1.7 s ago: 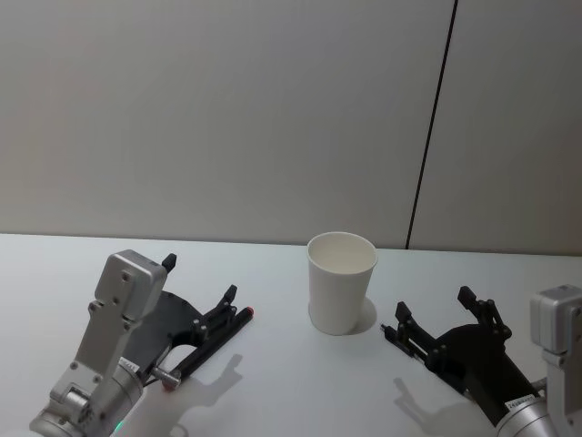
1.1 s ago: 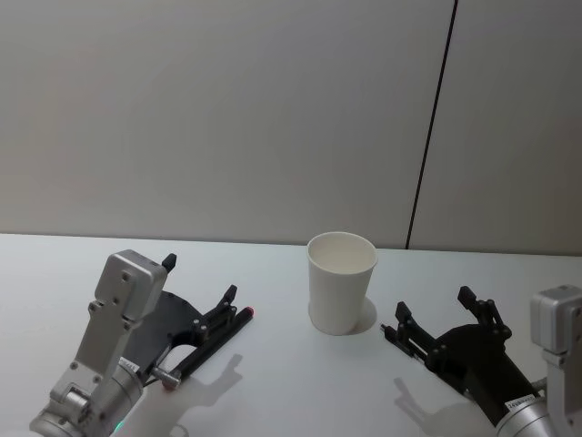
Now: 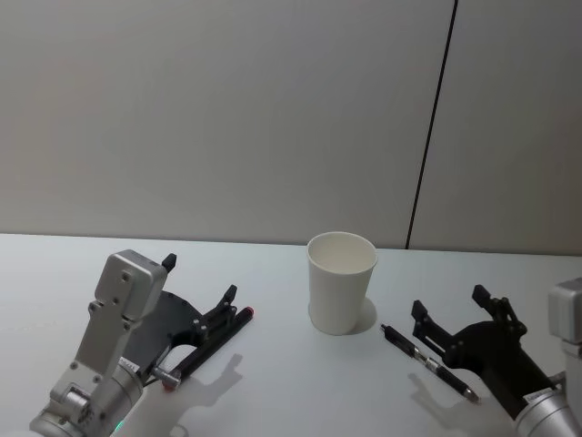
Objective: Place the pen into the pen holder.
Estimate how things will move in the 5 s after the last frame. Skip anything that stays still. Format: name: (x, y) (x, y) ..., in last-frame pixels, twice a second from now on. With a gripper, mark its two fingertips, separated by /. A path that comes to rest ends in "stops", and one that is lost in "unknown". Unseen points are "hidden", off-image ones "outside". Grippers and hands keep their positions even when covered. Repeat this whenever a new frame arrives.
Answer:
right gripper: (416, 303)/(477, 288) (415, 307)/(473, 288) (409, 316)/(463, 293) (400, 331)/(449, 305) (400, 346)/(445, 319) (397, 352)/(444, 327) (396, 356)/(442, 333) (396, 357)/(435, 339) (399, 355)/(431, 340) (401, 353)/(429, 341) (403, 351)/(425, 341)

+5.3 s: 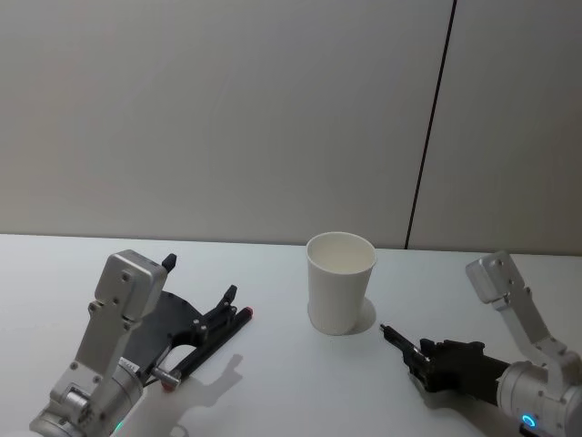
black and silver ballpoint pen: (430, 363) (428, 364) (431, 350) (434, 309) (429, 257) (424, 206) (409, 175) (383, 179) (364, 189) (355, 195) (351, 197)
right gripper: (406, 351)/(423, 342) (410, 352)/(420, 345) (415, 339)/(425, 331) (420, 297)/(432, 290) (416, 246)/(430, 238) (412, 194)/(428, 187) (398, 163)/(415, 155) (373, 168)/(388, 160) (355, 178)/(370, 171) (346, 184)/(361, 177) (343, 187)/(358, 180)

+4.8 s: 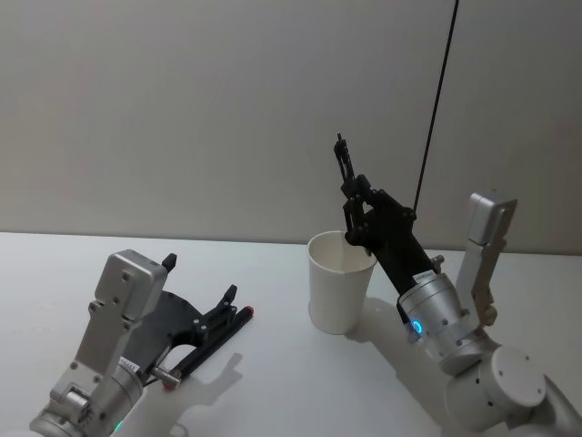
black and silver ballpoint pen: (354, 195) (346, 201) (339, 222) (326, 267) stops
right gripper: (346, 184)/(361, 177) (338, 191)/(353, 184) (336, 193)/(353, 189) (324, 196)/(362, 188) (344, 191)/(389, 185) (365, 187)/(416, 183) (373, 206)/(427, 202) (386, 243)/(442, 234) (395, 277)/(454, 264) (400, 303)/(463, 288) (400, 304)/(463, 289)

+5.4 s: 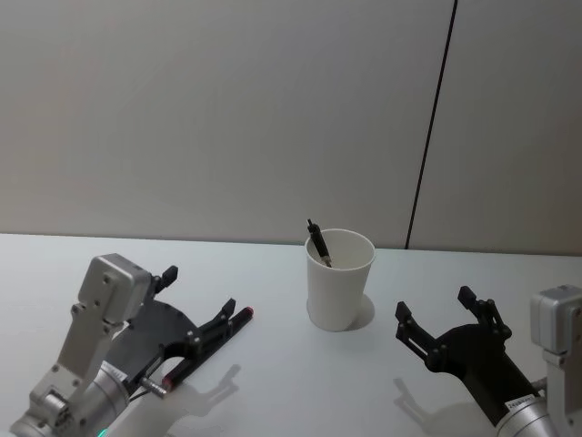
left gripper: (175, 269)/(232, 300) (168, 296)/(221, 329) (164, 314)/(211, 348) (163, 325)/(209, 358) (166, 332)/(211, 363) (169, 338)/(214, 368) (173, 343)/(218, 373) (177, 347)/(220, 375) (185, 352)/(215, 372) (191, 356)/(206, 368) (193, 351)/(203, 361)

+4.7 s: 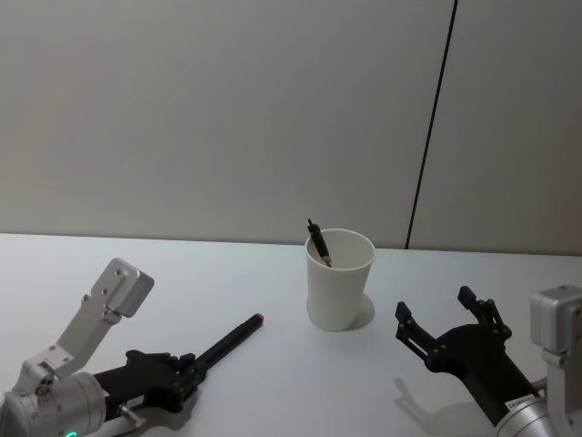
black marker with red ends: (215, 352) (216, 341) (222, 299) (236, 259) (272, 237) (319, 239) (365, 240) (378, 248) (369, 258) (362, 265) (358, 268)
left gripper: (193, 358)/(203, 367) (193, 347)/(204, 357) (196, 310)/(208, 321) (208, 273)/(221, 286) (241, 251)/(254, 268) (284, 253)/(296, 272) (327, 255)/(338, 276) (339, 263)/(349, 283) (331, 272)/(341, 291) (326, 278)/(336, 297) (324, 281)/(334, 300)

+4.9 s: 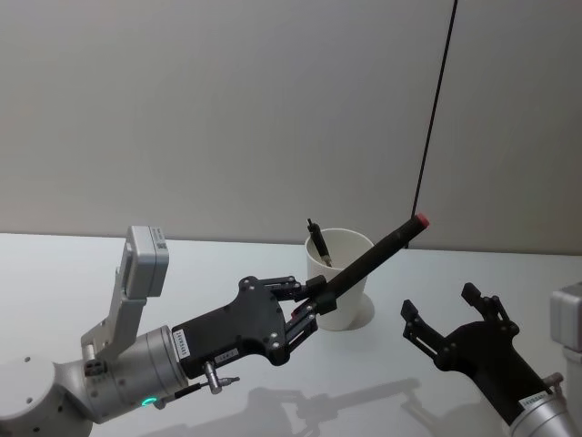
right gripper: (406, 302)/(467, 286) (407, 310)/(462, 290) (405, 303)/(449, 293) (401, 293)/(435, 293) (407, 274)/(428, 280) (411, 261)/(426, 270) (402, 257)/(418, 268) (388, 253)/(411, 266) (380, 246)/(411, 262) (383, 239)/(416, 257) (383, 237)/(417, 255)

